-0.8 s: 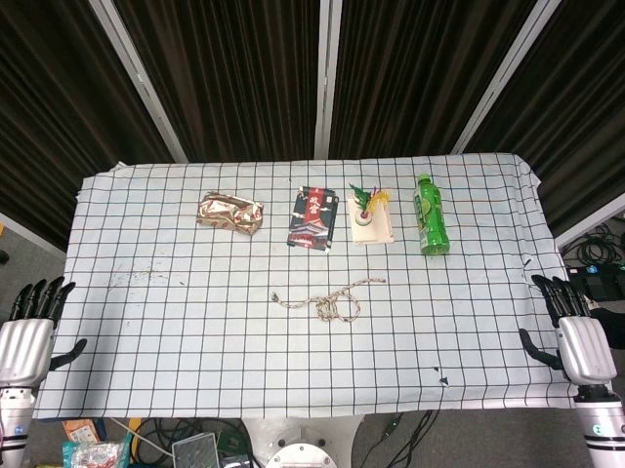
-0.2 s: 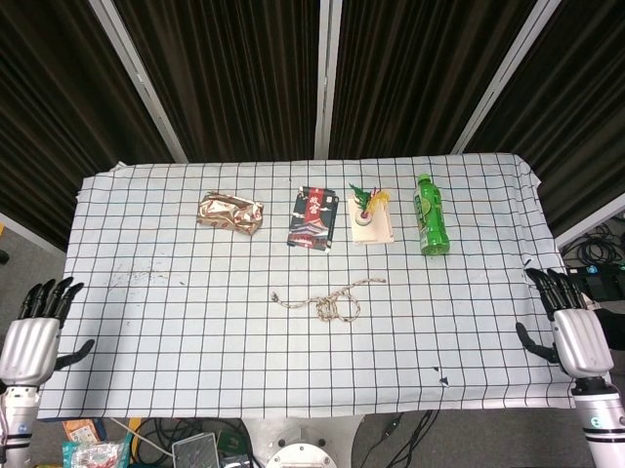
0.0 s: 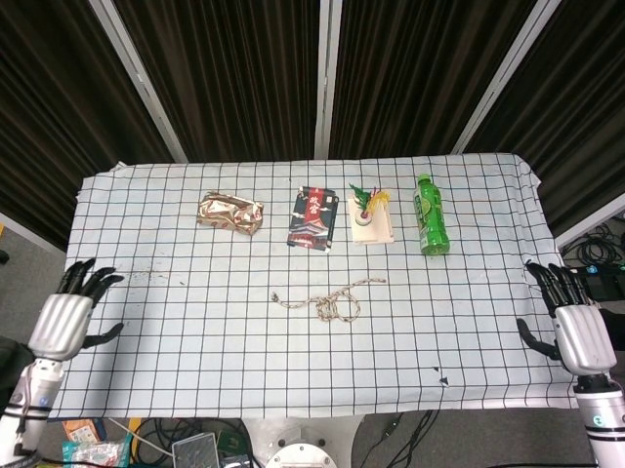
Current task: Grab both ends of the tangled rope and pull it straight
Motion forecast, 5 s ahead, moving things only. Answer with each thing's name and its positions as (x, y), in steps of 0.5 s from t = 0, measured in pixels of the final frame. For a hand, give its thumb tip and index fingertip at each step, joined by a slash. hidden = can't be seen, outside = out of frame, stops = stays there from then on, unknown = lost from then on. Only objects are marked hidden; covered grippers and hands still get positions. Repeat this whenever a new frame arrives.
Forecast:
left hand: (122, 325)/(123, 278) (213, 316)/(218, 289) (275, 312)/(282, 297) (283, 311)/(288, 299) (284, 309)/(287, 300) (286, 307)/(287, 302) (287, 306)/(287, 302) (278, 303)/(278, 299) (261, 303)/(261, 299) (252, 304)/(252, 300) (250, 304)/(251, 300)
right hand: (519, 320)/(527, 264) (516, 319)/(524, 264) (513, 318)/(521, 264) (513, 318)/(522, 264) (517, 319)/(525, 264) (517, 319)/(527, 264) (518, 318)/(527, 264) (505, 317)/(509, 264) (441, 310)/(433, 277) (387, 297)/(375, 283) (368, 287)/(357, 275)

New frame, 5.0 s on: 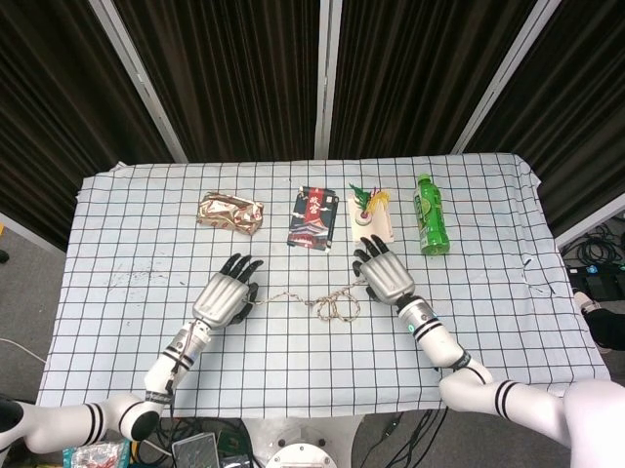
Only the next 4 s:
beige braided rope: (322, 300) (322, 300) (321, 300) (320, 300) (311, 298) (309, 299) (309, 301) (307, 303) (304, 306)
left hand: (250, 304)/(251, 300) (249, 304)/(250, 300) (250, 304)/(251, 300) (247, 302)/(247, 298) (213, 291)/(214, 287) (177, 291)/(178, 286) (165, 298)/(166, 293) (163, 302)/(164, 297) (165, 305)/(168, 294)
right hand: (368, 288)/(357, 275) (360, 284)/(354, 277) (358, 282)/(355, 278) (361, 280)/(358, 277) (401, 277)/(397, 273) (444, 285)/(441, 281) (457, 294)/(454, 290) (453, 302)/(451, 298) (447, 311)/(442, 295)

